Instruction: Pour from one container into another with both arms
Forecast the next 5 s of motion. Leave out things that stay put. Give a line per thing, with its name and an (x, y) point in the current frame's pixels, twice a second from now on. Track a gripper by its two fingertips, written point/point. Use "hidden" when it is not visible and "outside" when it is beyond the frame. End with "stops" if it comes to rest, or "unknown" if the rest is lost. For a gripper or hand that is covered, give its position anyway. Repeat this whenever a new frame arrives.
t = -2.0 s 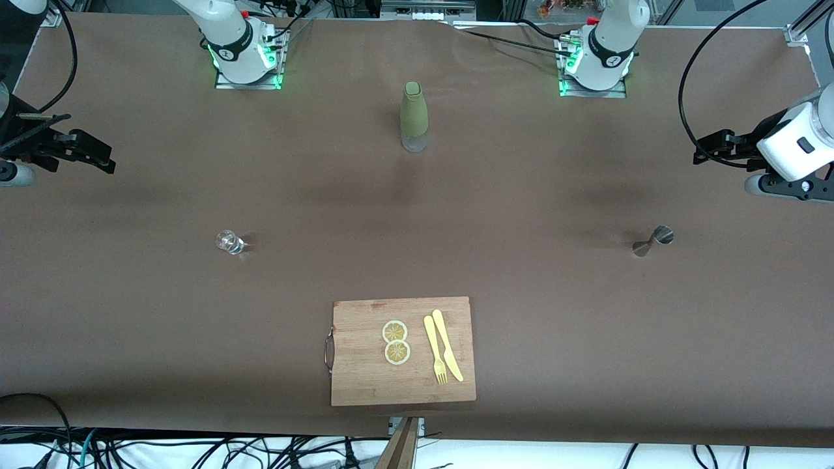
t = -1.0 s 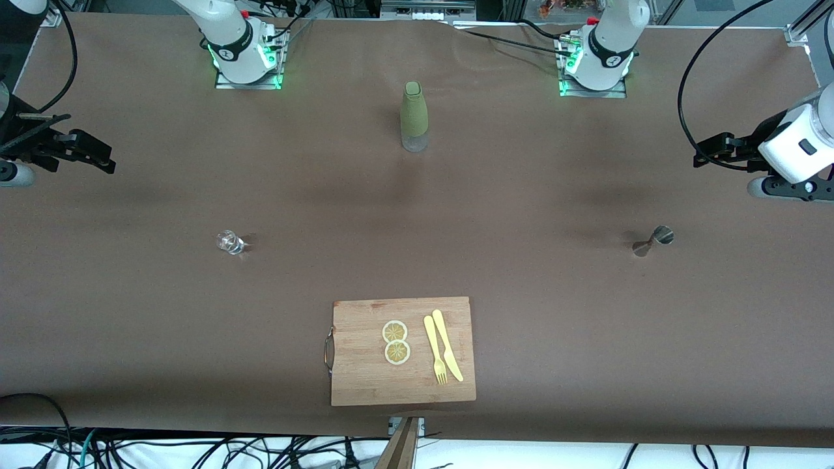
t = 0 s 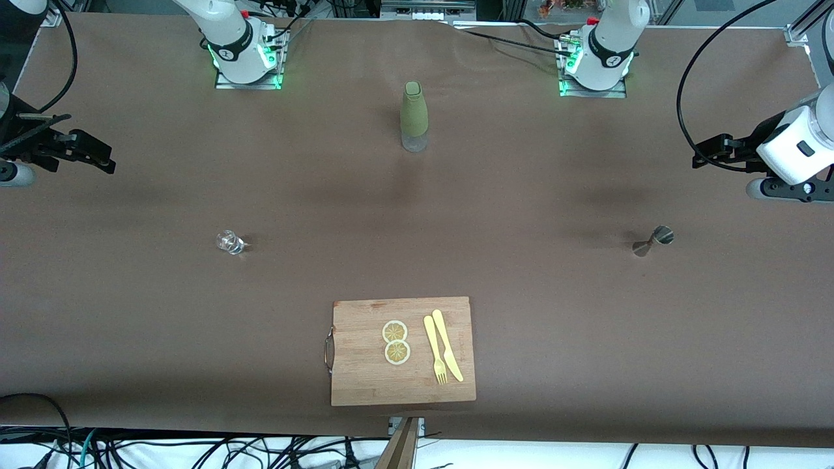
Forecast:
robot's left gripper: (696, 163)/(745, 167) (695, 163)/(744, 167) (692, 164)/(741, 168) (692, 164)/(741, 168) (690, 165)/(739, 170) (687, 170)/(736, 175) (719, 175)/(765, 187) (754, 173)/(797, 191) (797, 164)/(832, 192) (809, 166)/(832, 202) (794, 168)/(808, 207)
robot's right gripper: (57, 167)/(110, 169) (58, 167)/(110, 169) (58, 167)/(110, 169) (58, 167)/(110, 169) (58, 167)/(110, 169) (58, 167)/(110, 169) (59, 168)/(111, 170) (76, 188)/(126, 177) (100, 213)/(137, 189) (135, 242)/(157, 207) (164, 261)/(173, 224)

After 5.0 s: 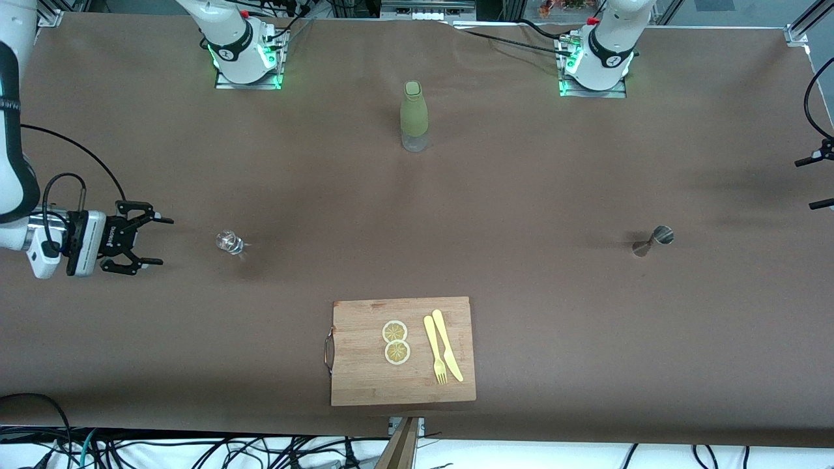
small clear glass: (232, 242) (232, 242) (232, 242) (232, 242) (232, 242) (232, 242) (235, 244) (244, 249) (255, 251) (280, 255) (319, 259)
robot's left gripper: (795, 168)/(809, 206) (759, 177)/(764, 215) (741, 181)/(746, 219) (716, 187)/(720, 223) (693, 209)/(700, 244) (671, 219)/(679, 253) (659, 222)/(667, 255) (649, 224)/(657, 257) (642, 228)/(651, 260) (636, 232)/(645, 264) (630, 240)/(635, 258)
robot's right gripper: (163, 261)/(172, 223) (191, 269)/(197, 233) (214, 264)/(218, 231) (227, 260)/(230, 226) (232, 258)/(234, 225) (238, 252)/(239, 231) (242, 252)/(242, 234) (251, 257)/(251, 239) (262, 260)/(261, 241) (287, 264)/(286, 245) (323, 268)/(324, 247)

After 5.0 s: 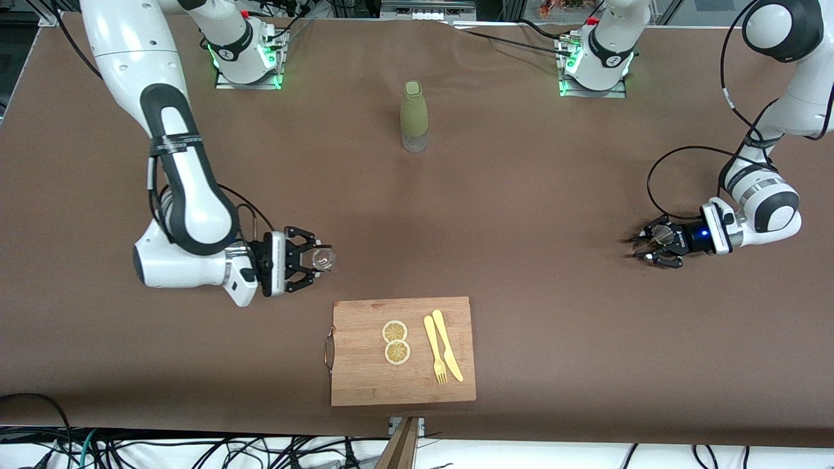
small clear glass: (323, 259) (358, 257) (383, 252) (400, 246) (406, 241) (414, 235) (424, 231) (433, 229) (438, 227) stops
metal jigger: (654, 241) (653, 242) (645, 246) (617, 252) (568, 257) (524, 257) (497, 255) (472, 252) (460, 249) (455, 248) (452, 247)
robot's left gripper: (630, 242)/(635, 257) (631, 248)/(632, 251) (627, 250)/(627, 253) (595, 258)/(595, 261) (547, 261)/(547, 264) (500, 265)/(501, 268) (478, 265)/(478, 269) (454, 262)/(455, 265) (443, 259)/(444, 262) (438, 256)/(439, 259) (435, 255)/(437, 258)
robot's right gripper: (327, 268)/(327, 248) (360, 267)/(363, 247) (381, 262)/(386, 243) (398, 254)/(403, 235) (399, 251)/(405, 232) (408, 245)/(414, 226) (415, 240)/(422, 221) (422, 236)/(430, 218) stops

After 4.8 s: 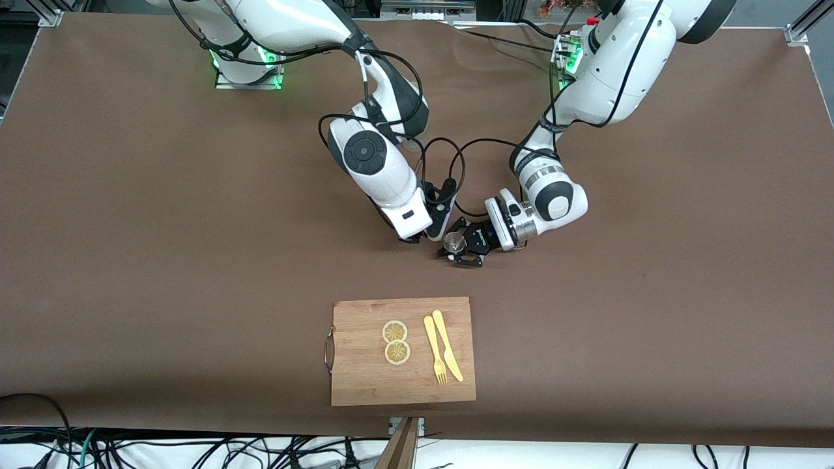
small clear glass: (442, 228) (443, 229) (444, 231) (444, 232) (444, 234) (444, 235) (444, 236) (444, 236) (444, 236) (436, 243) (410, 253)
robot's right gripper: (423, 236)/(430, 218) (424, 236)/(430, 218) (423, 236)/(429, 218) (426, 237)/(431, 218) (428, 240)/(433, 222) (428, 247)/(433, 229) (428, 248)/(433, 230) (428, 248)/(432, 231) (429, 248)/(432, 230) (419, 256)/(425, 238) (406, 266)/(414, 247)

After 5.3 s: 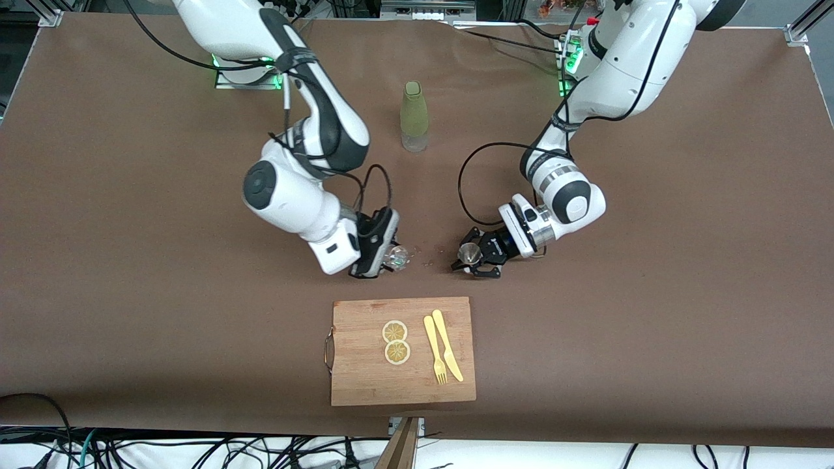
small clear glass: (396, 258) (340, 254) (277, 244) (237, 232) (226, 227) (222, 224) stops
metal jigger: (468, 258) (508, 258) (564, 252) (617, 243) (654, 236) (665, 232) stops
robot's left gripper: (452, 269)/(453, 272) (486, 268)/(487, 272) (542, 260)/(543, 263) (597, 248)/(598, 252) (632, 238)/(633, 241) (642, 237)/(643, 240) (642, 239)/(643, 242) (642, 238)/(643, 242) (640, 238)/(640, 241) (638, 233)/(641, 245) (648, 223)/(656, 255)
robot's right gripper: (389, 270)/(397, 250) (344, 266)/(352, 246) (285, 257)/(289, 236) (243, 241)/(245, 221) (233, 236)/(235, 218) (229, 231)/(230, 214) (226, 233)/(227, 216) (220, 240)/(222, 208) (194, 239)/(195, 206) (164, 235)/(168, 199) (170, 230)/(187, 194)

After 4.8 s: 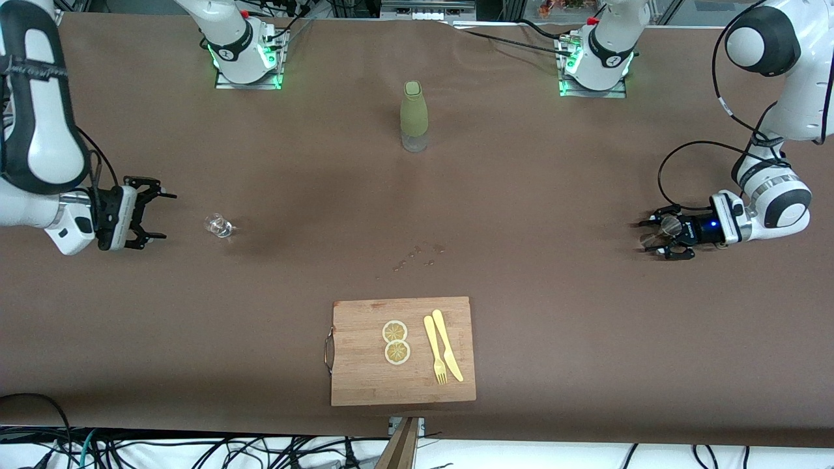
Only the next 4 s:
robot's left gripper: (640, 227)/(646, 250) (664, 224)/(673, 256) (710, 221)/(714, 257) (722, 230)/(725, 269) (722, 223)/(732, 262) (701, 212)/(726, 246) (681, 214)/(719, 234) (671, 209)/(718, 220) (687, 190)/(738, 198)
robot's right gripper: (163, 234)/(173, 198) (179, 223)/(204, 190) (167, 195)/(209, 178) (117, 154)/(164, 149) (63, 144)/(113, 145) (54, 150)/(105, 151) (55, 156)/(108, 157) stops

